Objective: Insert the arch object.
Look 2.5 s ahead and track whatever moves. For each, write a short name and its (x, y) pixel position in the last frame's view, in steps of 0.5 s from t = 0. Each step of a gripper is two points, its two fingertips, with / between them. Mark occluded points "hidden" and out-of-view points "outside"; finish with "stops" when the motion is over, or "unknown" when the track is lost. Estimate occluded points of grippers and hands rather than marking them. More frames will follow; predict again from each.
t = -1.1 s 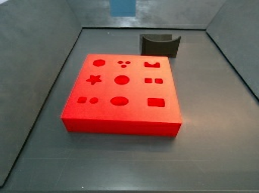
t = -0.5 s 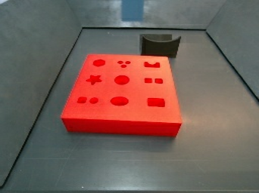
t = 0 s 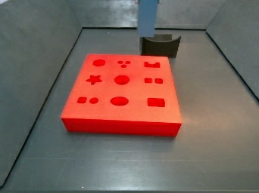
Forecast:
blue arch peg: (147, 11) (159, 28) (163, 42) (158, 47) (155, 48) (153, 52)
gripper: (156, 2)/(138, 3) (168, 19)/(151, 19) (176, 37)/(160, 37) (166, 42)/(150, 42) (163, 41)/(148, 41) (161, 51)/(146, 51)

